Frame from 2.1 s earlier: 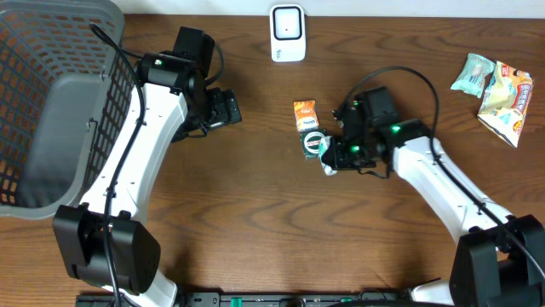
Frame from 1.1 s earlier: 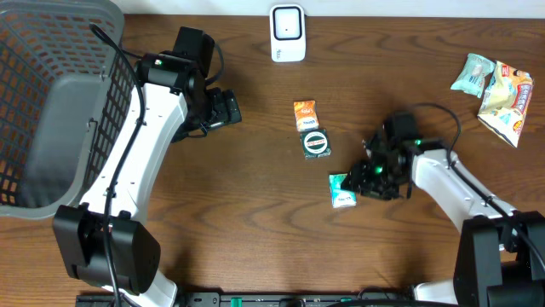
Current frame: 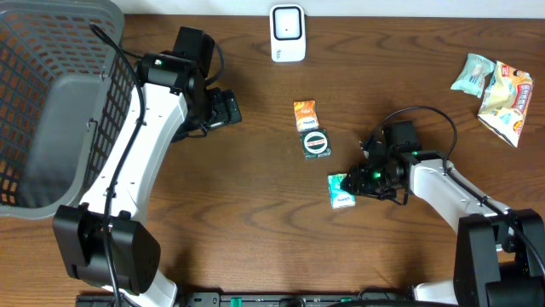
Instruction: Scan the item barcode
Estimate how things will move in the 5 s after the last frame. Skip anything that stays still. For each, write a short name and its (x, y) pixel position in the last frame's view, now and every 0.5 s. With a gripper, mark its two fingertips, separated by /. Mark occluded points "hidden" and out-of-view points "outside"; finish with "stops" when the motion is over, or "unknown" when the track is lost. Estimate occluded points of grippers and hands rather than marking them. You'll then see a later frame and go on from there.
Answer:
teal tissue pack: (341, 190) (341, 190) (335, 183) (335, 155) (341, 139) (341, 139) (341, 141) (341, 147) (345, 124) (326, 66) (305, 24)
robot's right gripper: (342, 186)/(355, 189) (343, 189)/(348, 190) (338, 186)/(338, 186) (341, 152)/(341, 152) (347, 138)/(347, 138) (347, 138)/(347, 138) (347, 138)/(347, 138) (345, 159)/(345, 159) (352, 120)/(352, 120) (340, 58)/(340, 58) (311, 3)/(311, 3)

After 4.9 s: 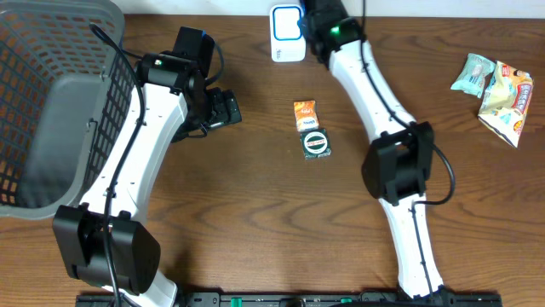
teal tissue pack: (305, 24) hidden hidden (390, 15) (464, 73) (484, 97) stops
orange tissue pack: (306, 115) (306, 115) (306, 115) (306, 115) (306, 115) (306, 115) (306, 115) (306, 115) (306, 115) (305, 116) (317, 107)
robot's right gripper: (321, 10)/(321, 10) (294, 18)/(294, 18) (297, 17)/(297, 17) outside (493, 57)/(506, 59) (439, 72)/(475, 84) (344, 66)/(365, 74) (306, 96)/(324, 97) (301, 113)/(323, 115) (306, 116)/(309, 116) (318, 106)/(318, 106)

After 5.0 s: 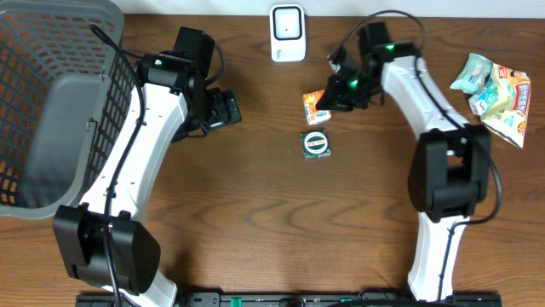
orange tissue pack: (317, 107) (316, 95) (316, 92) (315, 106) (298, 58) (291, 22) hidden hidden (392, 39) hidden hidden
robot's right gripper: (318, 106)/(318, 106) (318, 93)/(318, 93) (318, 91)/(318, 91) (317, 105)/(317, 105) (312, 43)/(312, 43) outside (290, 16)/(290, 16) (295, 19)/(295, 19) (357, 21)/(357, 21) (486, 55)/(486, 55) (528, 72)/(529, 72)

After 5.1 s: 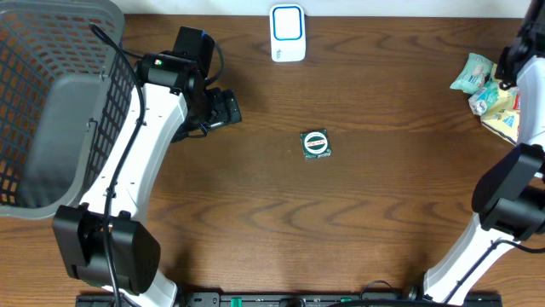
dark green box with round white label: (315, 143) (315, 143) (315, 143) (315, 143) (315, 143) (315, 143) (315, 143) (314, 144) (308, 148) (313, 120) (318, 111)
robot's right gripper: (521, 72)/(537, 75) (470, 61)/(512, 71) (369, 73)/(395, 83) (299, 121)/(334, 116) (295, 147)/(332, 139) (293, 143)/(329, 135) (301, 152)/(327, 146) (302, 152)/(323, 147) (296, 155)/(315, 153) (305, 117)/(314, 129) (314, 98)/(317, 120)

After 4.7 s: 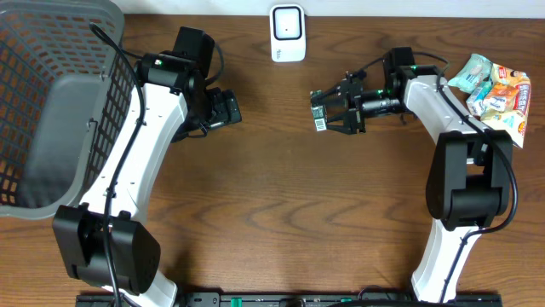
dark green box with round white label: (318, 111) (318, 111) (308, 96) (297, 82) (289, 70) hidden hidden hidden hidden hidden (461, 100)
robot's right gripper: (313, 103)/(317, 121) (314, 96)/(317, 119) (314, 93)/(317, 116) (304, 93)/(310, 112) (281, 51)/(294, 64) outside/(309, 4) (286, 9)/(306, 13) (283, 11)/(302, 15) (321, 19)/(341, 25) (441, 43)/(461, 55) (485, 59)/(517, 86)

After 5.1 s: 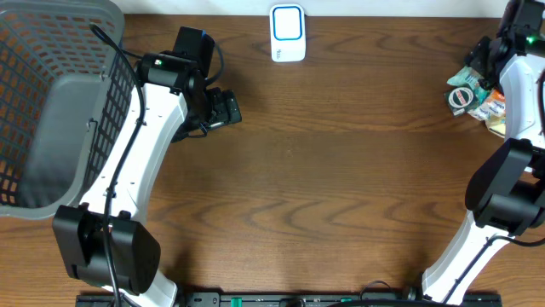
robot's right gripper: (479, 61)/(512, 88) (443, 85)/(475, 110) (406, 86)/(448, 108) (372, 131)/(417, 144) (370, 160)/(413, 171) (368, 162)/(411, 172) (367, 164)/(410, 174) (366, 168)/(409, 178) (366, 168)/(409, 178) (367, 168)/(410, 178) (365, 166)/(406, 173)

